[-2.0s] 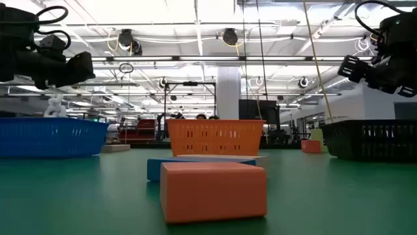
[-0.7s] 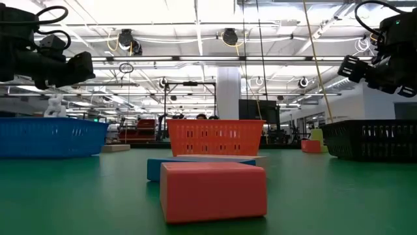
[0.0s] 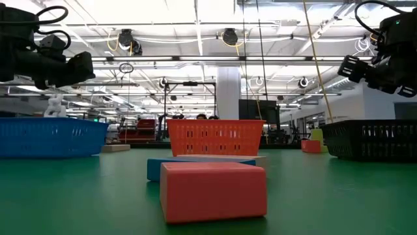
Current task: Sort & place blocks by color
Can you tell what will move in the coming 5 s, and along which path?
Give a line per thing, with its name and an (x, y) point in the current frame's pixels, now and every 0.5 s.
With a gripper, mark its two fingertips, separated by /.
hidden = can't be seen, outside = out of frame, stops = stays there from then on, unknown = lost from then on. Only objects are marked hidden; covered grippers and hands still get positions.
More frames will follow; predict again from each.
robot's left gripper: (87, 79)/(96, 76) (87, 79)/(96, 76) (87, 79)/(96, 76) (87, 79)/(96, 76) (87, 79)/(96, 76) (87, 79)/(96, 76) (87, 79)/(96, 75) (89, 74)/(98, 68) (106, 57)/(111, 49) (112, 94)/(119, 88) (112, 119)/(121, 114)

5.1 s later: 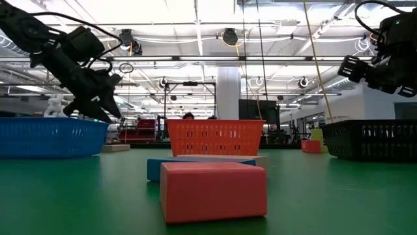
natural wooden plank block: (115, 148) (115, 148) (115, 148) (115, 148) (116, 148) (123, 142) (149, 116) (174, 90) (189, 64) (196, 65) (203, 127)
robot's left gripper: (112, 122)/(121, 118) (121, 126)/(130, 122) (119, 129)/(129, 127) (116, 138)/(128, 138) (114, 146)/(125, 147) (119, 148)/(127, 148) (151, 125)/(157, 123) (182, 90)/(186, 87) (197, 55)/(197, 51) (204, 52)/(203, 47) (215, 83)/(216, 80)

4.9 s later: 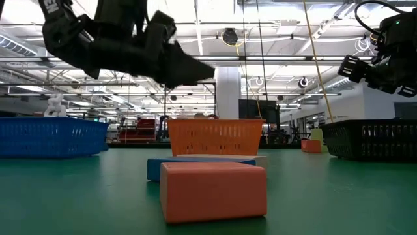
green cylinder block: (319, 140) (319, 140) (319, 140) (319, 140) (319, 140) (319, 140) (319, 140) (319, 140) (319, 140) (319, 140) (305, 121)
orange plastic basket: (216, 137) (222, 137) stops
robot's left gripper: (213, 76)/(213, 72) (216, 79)/(217, 77) (209, 84)/(215, 80) (198, 69)/(203, 67) (182, 62)/(186, 60) (180, 68)/(185, 66) (181, 64)/(186, 62) (181, 62)/(186, 61) (179, 65)/(183, 63) stops
robot's right gripper: (356, 81)/(372, 86) (356, 81)/(372, 86) (356, 81)/(372, 86) (356, 81)/(372, 86) (340, 89)/(353, 94) (305, 89)/(310, 102) (306, 62)/(309, 75) (310, 92)/(319, 97) (315, 124)/(327, 125) (310, 128)/(322, 128) (311, 132)/(317, 132)

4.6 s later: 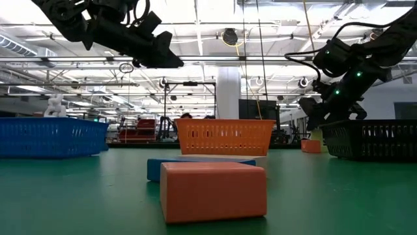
green cylinder block: (319, 140) (301, 116) (284, 92) (296, 85) (352, 102) (379, 110) hidden hidden hidden hidden hidden
black plastic basket: (378, 140) (378, 140) (378, 140) (378, 140) (378, 140) (377, 140) (370, 140) stops
robot's left gripper: (179, 65)/(183, 64) (179, 65)/(183, 64) (178, 69)/(182, 68) (178, 69)/(182, 69) (178, 69)/(182, 69) (177, 71)/(181, 70) (176, 73)/(181, 73) stops
robot's right gripper: (308, 128)/(320, 128) (310, 131)/(316, 132) (284, 99)/(289, 104) (277, 72)/(280, 78) (341, 93)/(343, 100) (362, 99)/(367, 111) (352, 85)/(357, 103) (313, 107)/(315, 105) (314, 137)/(318, 132) (306, 133)/(310, 130) (297, 118)/(309, 123)

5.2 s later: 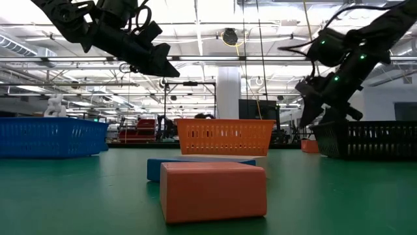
red arch block: (311, 146) (311, 146) (308, 146) (306, 146) (306, 146) (306, 146) (305, 145) (290, 122) (271, 93) (251, 64) (237, 55)
robot's left gripper: (175, 75)/(179, 74) (175, 75)/(179, 75) (175, 75)/(179, 75) (174, 76)/(178, 77) (174, 77)/(178, 77) (174, 78)/(178, 79) (174, 79)/(178, 79) (175, 75)/(179, 76) (178, 73)/(181, 75) (182, 57)/(186, 60) (194, 44)/(197, 45)
robot's right gripper: (301, 127)/(315, 132) (304, 147)/(319, 150) (311, 149)/(320, 150) (311, 148)/(322, 148) (308, 141)/(314, 139) (303, 147)/(307, 146) (304, 147)/(305, 147) (286, 120)/(287, 121) (256, 74)/(257, 75) (251, 50)/(251, 52) (242, 30)/(241, 33)

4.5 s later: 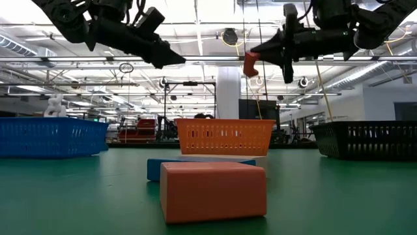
red arch block: (251, 64) (237, 55) (222, 45) (207, 36) (204, 29) (201, 28) (196, 35) (170, 39) (65, 23) (1, 14) hidden
robot's left gripper: (182, 57)/(186, 60) (194, 44)/(197, 45) (195, 35)/(201, 37) (198, 28)/(204, 33) (201, 22)/(209, 26) (205, 21)/(209, 23) (195, 22)/(200, 23) (197, 45)/(200, 39) (115, 35)/(114, 13) outside outside
robot's right gripper: (251, 50)/(251, 52) (242, 30)/(241, 33) (230, 24)/(229, 26) (209, 23)/(209, 25) (204, 15)/(204, 17) (205, 13)/(204, 21) (216, 23)/(212, 40) (214, 35)/(211, 54) (207, 31)/(204, 52) (222, 95)/(227, 103) (280, 93)/(287, 92)

